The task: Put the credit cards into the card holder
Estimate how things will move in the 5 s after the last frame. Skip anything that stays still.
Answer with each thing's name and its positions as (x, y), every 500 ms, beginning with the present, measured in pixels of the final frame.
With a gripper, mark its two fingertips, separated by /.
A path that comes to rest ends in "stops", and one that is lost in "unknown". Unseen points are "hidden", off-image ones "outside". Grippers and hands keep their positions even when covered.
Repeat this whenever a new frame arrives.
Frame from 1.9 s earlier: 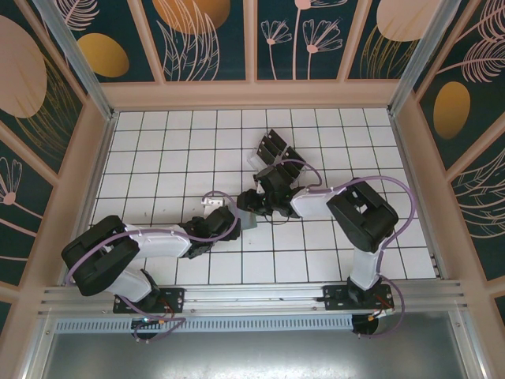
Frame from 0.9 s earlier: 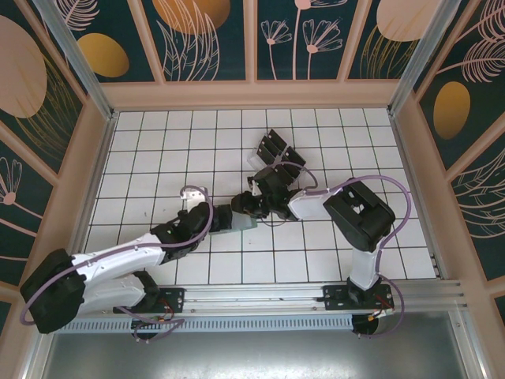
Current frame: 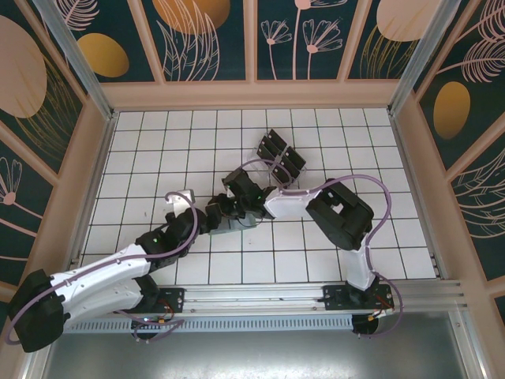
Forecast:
robot's left gripper: (186, 210)/(213, 206) (190, 201)/(217, 196) (192, 194)/(218, 189) (193, 194)/(219, 188) (194, 195)/(220, 190) stops
robot's right gripper: (210, 211)/(218, 213) (232, 177)/(241, 179) (275, 156)/(284, 156) (280, 163)/(287, 162) (275, 170)/(283, 168) (278, 169)/(286, 166) (281, 171)/(287, 169) (278, 172)/(281, 171) (280, 171)/(282, 171) stops

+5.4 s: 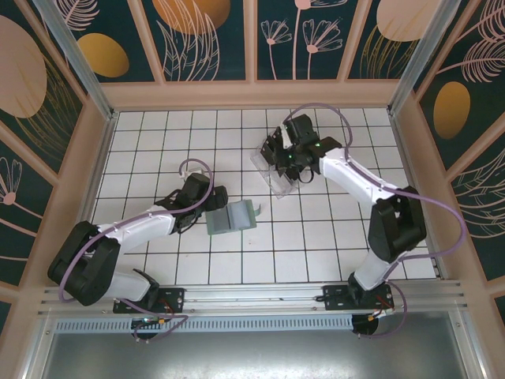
black credit card: (279, 161) (252, 195) (246, 204) (244, 209) (239, 211) stops
robot's left gripper: (195, 197)/(220, 192) (187, 209)/(214, 205) (190, 218)/(217, 214) (184, 224)/(211, 220) stops
robot's right gripper: (279, 159)/(279, 159) (255, 190)/(255, 190) (250, 202)/(250, 202) (246, 204)/(246, 204) (242, 207)/(242, 207) stops

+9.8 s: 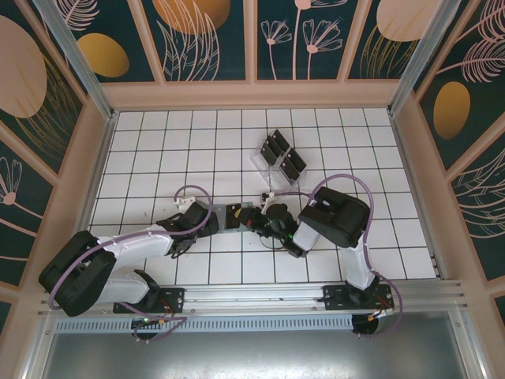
robot's right gripper: (237, 213)/(237, 213) (238, 214)/(238, 214) (237, 214)/(237, 214) (235, 214)/(235, 214) (227, 211)/(232, 214) (224, 209)/(232, 213) (225, 209)/(234, 212) (222, 207)/(231, 210) (230, 206)/(240, 208) (229, 207)/(240, 208) (226, 210)/(238, 209)

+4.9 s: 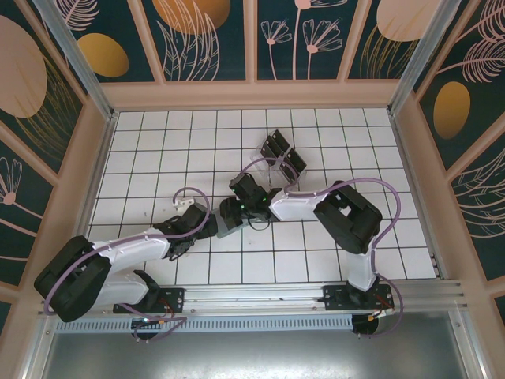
robot's left gripper: (182, 226)/(209, 221) (181, 227)/(207, 220) (180, 227)/(207, 220) (180, 226)/(207, 220) (180, 226)/(207, 220) (181, 225)/(208, 219) (184, 220)/(211, 214) (183, 213)/(210, 207) (187, 205)/(214, 200) (186, 216)/(212, 210) (189, 216)/(214, 210)
robot's right gripper: (225, 210)/(236, 210) (233, 203)/(244, 202) (232, 206)/(239, 206) (231, 209)/(234, 209) (227, 213)/(230, 213) (226, 208)/(235, 208) (235, 216)/(244, 217) (231, 223)/(239, 225) (230, 221)/(239, 222) (231, 212)/(240, 212) (239, 208)/(248, 209)

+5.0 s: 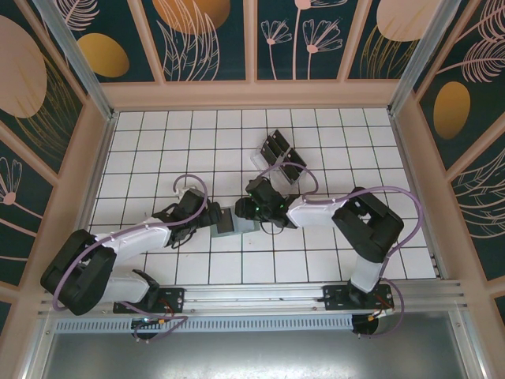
green card holder: (234, 220) (237, 220) (238, 220) (238, 220) (238, 220) (238, 220) (238, 220) (245, 219) stops
robot's left gripper: (189, 216)/(214, 210) (189, 215)/(214, 208) (190, 213)/(216, 207) (196, 211)/(220, 204) (202, 213)/(225, 206) (212, 216)/(234, 210) (216, 215)/(238, 209) (232, 206)/(252, 201) (247, 212)/(267, 207) (244, 213)/(264, 208) (237, 193)/(260, 189)
robot's right gripper: (239, 208)/(248, 209) (246, 212)/(255, 214) (247, 210)/(256, 211) (252, 199)/(262, 201) (265, 207)/(275, 209) (267, 211)/(271, 212) (269, 213)/(269, 213) (269, 212)/(269, 212) (276, 204)/(282, 206) (276, 210)/(282, 212) (256, 214)/(258, 215)

